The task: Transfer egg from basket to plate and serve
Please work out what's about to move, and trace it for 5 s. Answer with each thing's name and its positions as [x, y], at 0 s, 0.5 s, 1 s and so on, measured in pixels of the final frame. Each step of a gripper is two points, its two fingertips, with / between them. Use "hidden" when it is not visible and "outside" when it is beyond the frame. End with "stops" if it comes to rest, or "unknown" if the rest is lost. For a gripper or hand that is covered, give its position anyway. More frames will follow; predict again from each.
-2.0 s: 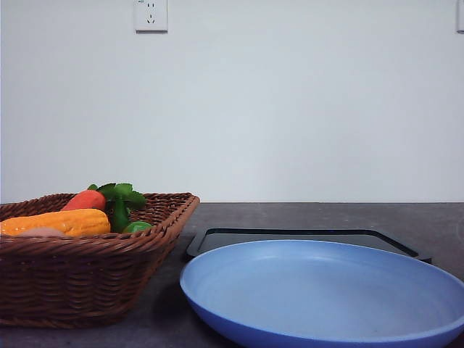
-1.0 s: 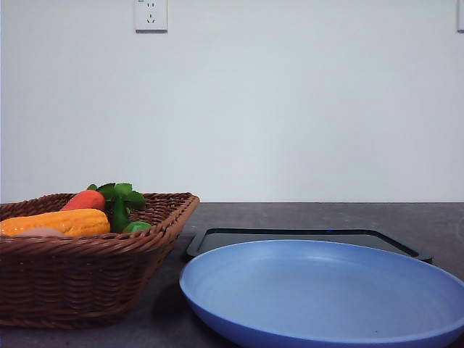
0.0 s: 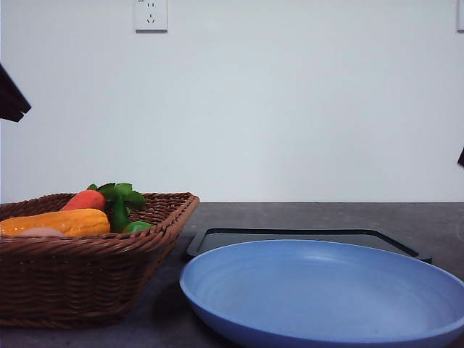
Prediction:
blue plate: [325, 296] [325, 296] [333, 293] [357, 223] [365, 174] [365, 176] [365, 176] [365, 177] [359, 183] [360, 193] [366, 215]
brown egg: [41, 251] [41, 251] [41, 251] [41, 251] [41, 251] [44, 251] [45, 229] [71, 198] [261, 105] [316, 146] [322, 183]
robot's left gripper: [27, 120]/[34, 111] [24, 126]/[44, 102] [24, 126]/[44, 102] [34, 136]/[63, 101] [23, 208]/[66, 189] [42, 266]/[85, 256] [52, 279]/[75, 275] [90, 204]/[108, 200] [300, 44]/[318, 27] [344, 170]/[366, 167] [336, 171]/[375, 166]
robot's right gripper: [457, 156]/outside [419, 239]/[434, 248] [412, 280]/[412, 280] [443, 216]/[443, 216] [459, 159]/[459, 159] [462, 160]/[462, 160] [462, 160]/[462, 160] [461, 160]/[461, 160] [462, 168]/[462, 168] outside outside

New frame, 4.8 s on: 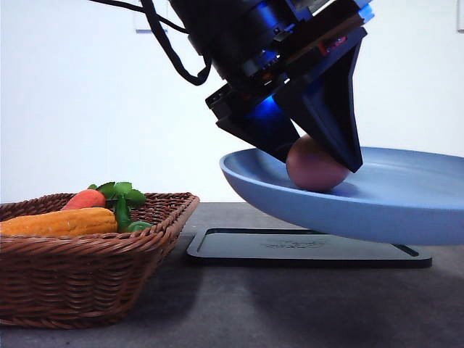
blue plate: [360, 196] [373, 244] [342, 252] [308, 238] [298, 235] [309, 235] [318, 235] stops
brown egg: [318, 164] [329, 212] [287, 228] [261, 221] [249, 220] [253, 220] [272, 222] [270, 222] [268, 222] [260, 221] [262, 222]
robot's left gripper: [338, 170]/[374, 166] [332, 171]/[378, 164] [253, 23]/outside outside outside outside outside [74, 89]/[74, 89] [35, 95]/[35, 95] outside outside
robot's right gripper: outside outside [427, 245]/[427, 245] [359, 219]/[359, 219] [353, 229]/[364, 236] [369, 220]/[383, 229] [418, 175]/[419, 175] [416, 75]/[416, 75] [458, 71]/[458, 71] outside outside

